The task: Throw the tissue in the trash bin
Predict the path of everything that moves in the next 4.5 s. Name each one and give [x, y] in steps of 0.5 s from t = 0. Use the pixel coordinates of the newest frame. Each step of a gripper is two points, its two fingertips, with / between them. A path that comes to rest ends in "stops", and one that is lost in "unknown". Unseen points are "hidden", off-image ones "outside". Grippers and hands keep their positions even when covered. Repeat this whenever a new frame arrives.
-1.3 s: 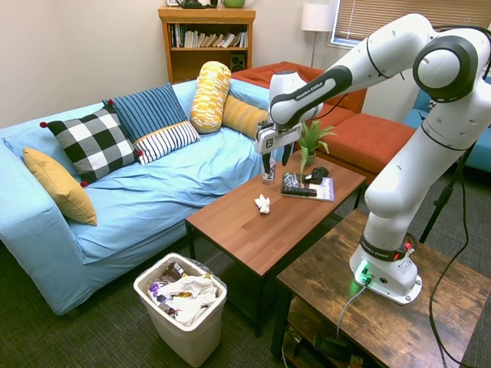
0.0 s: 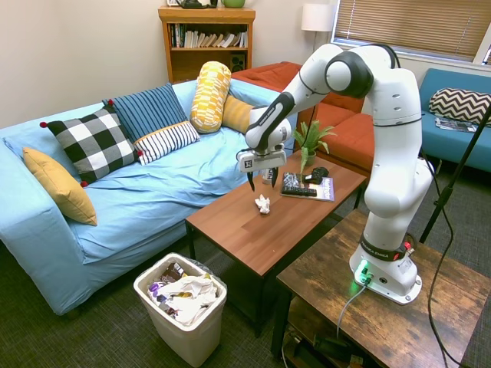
crumpled white tissue: [263, 204] [263, 204] [263, 204] [263, 204] [264, 205] [248, 192] [215, 212] [181, 234] [176, 247] [175, 253]
black two-finger robot gripper: [254, 192]/[273, 187] [255, 203]/[275, 199] [256, 207]/[275, 204] [258, 208]/[272, 206] [261, 208]/[268, 206] [246, 193]/[251, 192] [213, 213]/[217, 210] [178, 235]/[183, 231] [172, 248]/[177, 243] [169, 255]/[178, 246]

